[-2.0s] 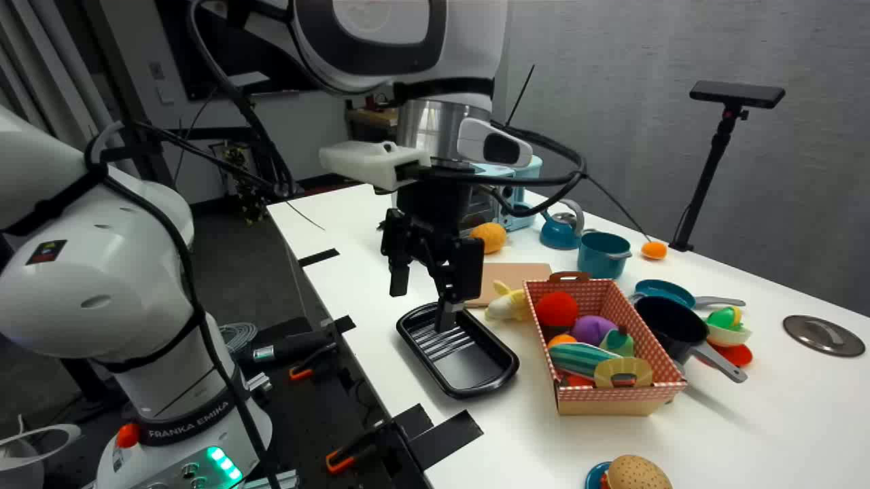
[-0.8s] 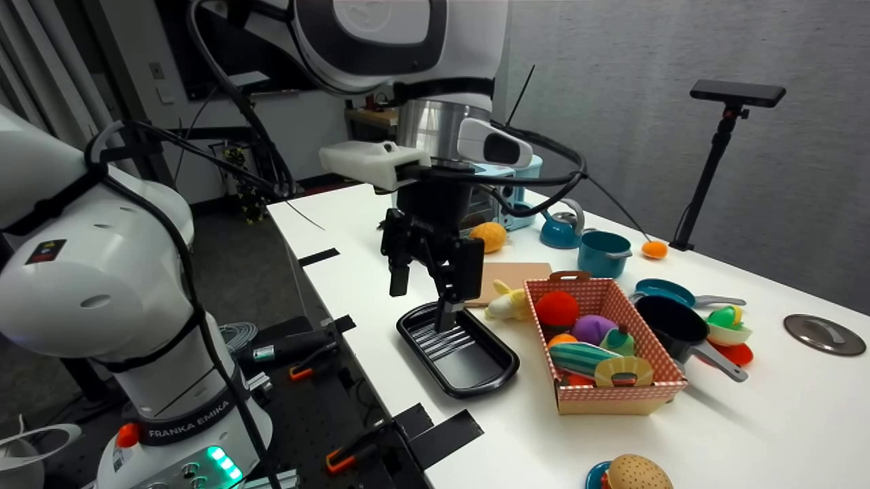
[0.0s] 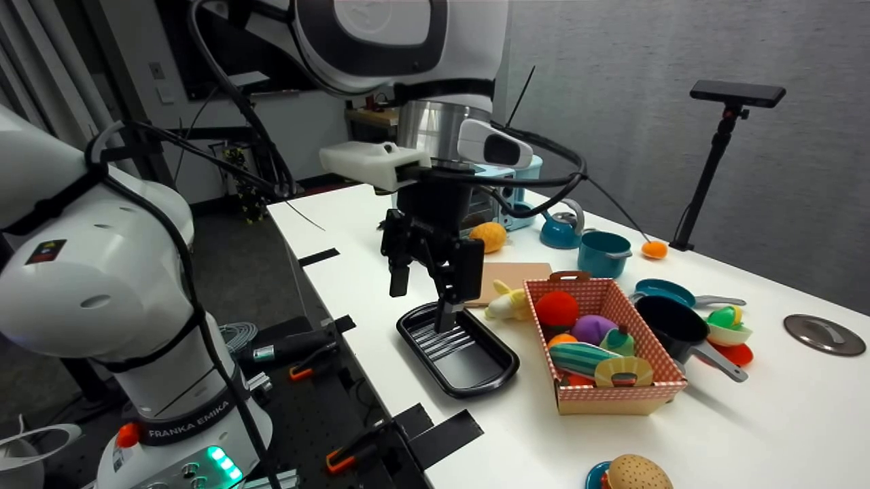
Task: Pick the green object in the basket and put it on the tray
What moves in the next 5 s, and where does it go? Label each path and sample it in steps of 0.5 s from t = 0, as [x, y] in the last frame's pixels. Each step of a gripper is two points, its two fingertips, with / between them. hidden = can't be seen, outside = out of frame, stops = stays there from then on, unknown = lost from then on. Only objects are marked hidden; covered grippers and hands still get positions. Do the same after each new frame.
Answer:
gripper: [444, 330]/[401, 298] [445, 331]/[402, 299] [444, 330]/[404, 299] [452, 332]/[408, 305] [423, 293]/[387, 268] [370, 162]/[348, 148] [370, 156]/[349, 143] [405, 172]/[382, 160] [461, 171]/[434, 158] [513, 171]/[481, 159] [554, 189]/[518, 175]

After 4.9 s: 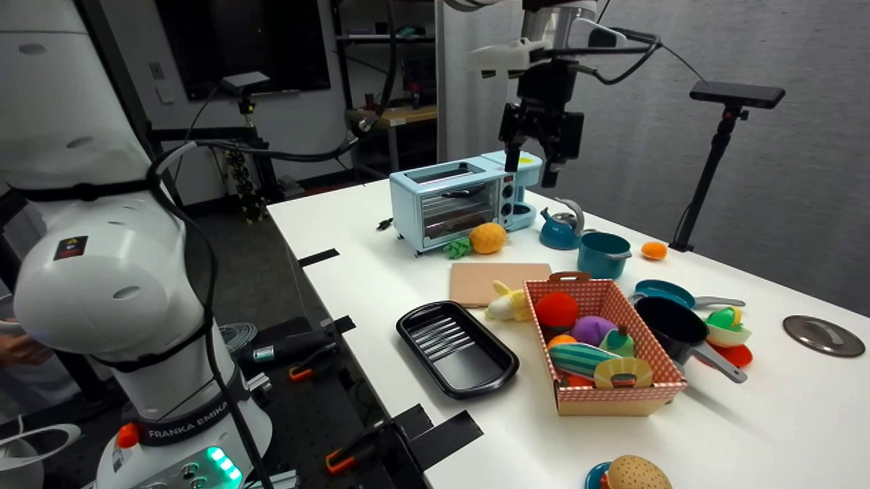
gripper: [548, 186]/[514, 173] [579, 205]/[541, 190] [597, 231]/[558, 213] [612, 248]/[574, 226] [620, 262]/[583, 238] [616, 270]/[579, 245] [608, 320]/[575, 290] [617, 337]/[584, 305] [639, 336]/[603, 305] [647, 353]/[611, 320] [644, 363]/[618, 336]

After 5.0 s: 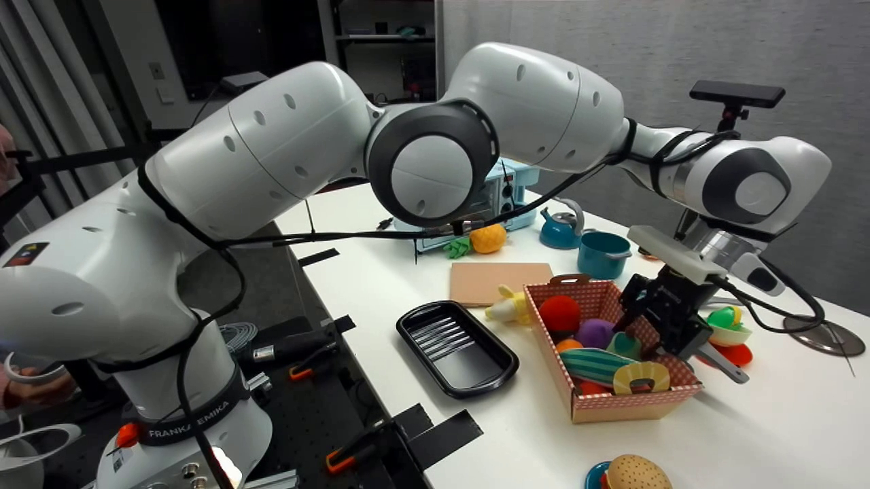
green plush pear: [624, 349] [626, 349] [624, 328] [605, 288] [564, 259] [520, 262] [489, 278] [461, 296] [446, 316] [458, 328] [470, 341]
gripper: [644, 363]/[618, 336] [639, 355]/[632, 347] [636, 329]/[632, 325] [616, 277]/[613, 273] [575, 248]/[571, 245] [517, 254]/[514, 251] [488, 267]/[486, 265] [469, 288]/[467, 285] [447, 308]/[444, 301] [441, 316]/[434, 296] [441, 317]/[432, 293]

